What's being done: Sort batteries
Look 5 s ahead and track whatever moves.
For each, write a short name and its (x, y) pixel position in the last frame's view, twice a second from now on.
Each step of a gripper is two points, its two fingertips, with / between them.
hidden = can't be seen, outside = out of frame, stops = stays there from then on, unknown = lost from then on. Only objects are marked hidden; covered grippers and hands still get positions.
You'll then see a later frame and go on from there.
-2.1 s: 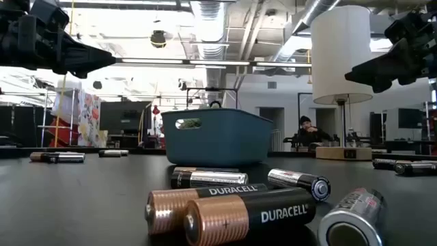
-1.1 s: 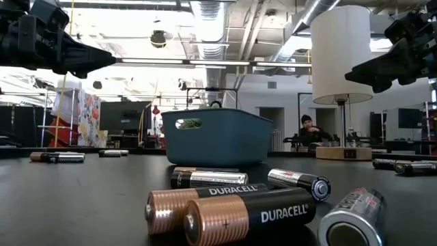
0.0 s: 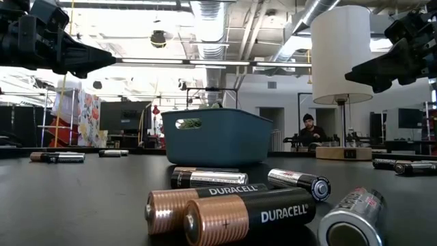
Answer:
right gripper: (352, 70)/(345, 77) (352, 70)/(345, 77) (352, 70)/(345, 77) (352, 70)/(345, 77) (352, 70)/(345, 77) (351, 68)/(344, 75) (350, 58)/(343, 67) (348, 55)/(341, 64) (337, 44)/(332, 55) (325, 34)/(322, 47) (307, 29)/(309, 43)

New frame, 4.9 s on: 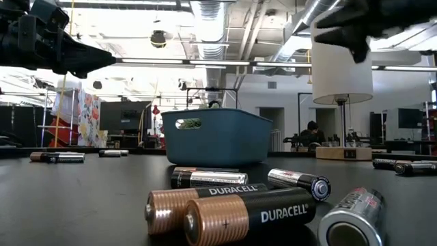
dark blue plastic basket: (217, 137) (217, 137) (216, 137) (215, 137) (214, 137) (248, 137) (276, 136) (279, 135) (284, 135) (285, 137) (293, 138)
right gripper: (316, 25)/(315, 40) (274, 49)/(284, 59) (252, 78)/(267, 85) (251, 109)/(269, 115) (252, 125)/(268, 132) (273, 134)/(282, 137) (289, 131)/(298, 134) (295, 128)/(303, 130) (304, 126)/(311, 128) (307, 125)/(315, 126) (318, 111)/(326, 110)

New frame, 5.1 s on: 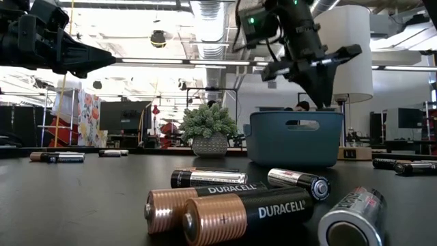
right gripper: (320, 108)/(328, 107) (343, 53)/(354, 54) outside outside outside outside outside outside outside outside outside

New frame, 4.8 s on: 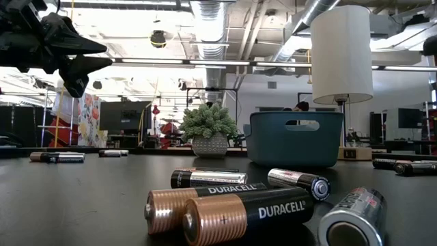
teal plastic basket: hidden (372, 3) (210, 29) (199, 67) (188, 105) (182, 130) (183, 132) (184, 134) stops
right gripper: outside outside (240, 30)/(243, 32) (234, 61)/(237, 64) (228, 93)/(231, 95) (223, 111)/(228, 114) (221, 110)/(228, 113) (223, 111)/(231, 114) (238, 102)/(245, 105) (296, 62)/(301, 65) (374, 65)/(378, 70)

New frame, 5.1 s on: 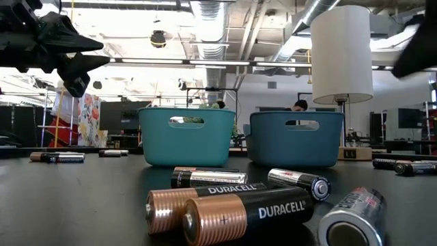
black and copper battery: (116, 152) (116, 152) (116, 152) (116, 152) (116, 152) (116, 152) (116, 152) (116, 152) (116, 152) (116, 152) (121, 129)
left gripper: (110, 59)/(103, 46) (114, 59)/(109, 50) (113, 51)/(111, 44) (133, 52)/(133, 49) (131, 100)/(133, 98) (126, 133)/(128, 132) (122, 144)/(125, 144) (120, 147)/(123, 147) (117, 152)/(120, 152) (118, 152)/(120, 152) (124, 131)/(126, 131)
right gripper: (392, 72)/(396, 77) (341, 72)/(346, 78) (330, 67)/(334, 72) (336, 78)/(340, 83) (343, 69)/(347, 76) (346, 64)/(349, 70) stops

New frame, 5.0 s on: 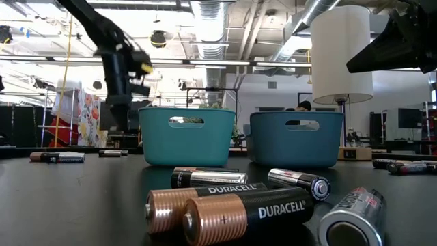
black and copper battery: (121, 129) (159, 94) (190, 92) (198, 109) (195, 121) hidden hidden hidden hidden hidden hidden
left gripper: (124, 131)/(126, 131) (165, 93)/(167, 91) (197, 92)/(200, 90) (205, 110)/(208, 108) (201, 123)/(204, 121) (198, 126)/(204, 125) (198, 126)/(204, 125) (178, 107)/(181, 106) (134, 122)/(137, 120) (125, 144)/(128, 144) (121, 150)/(124, 150)

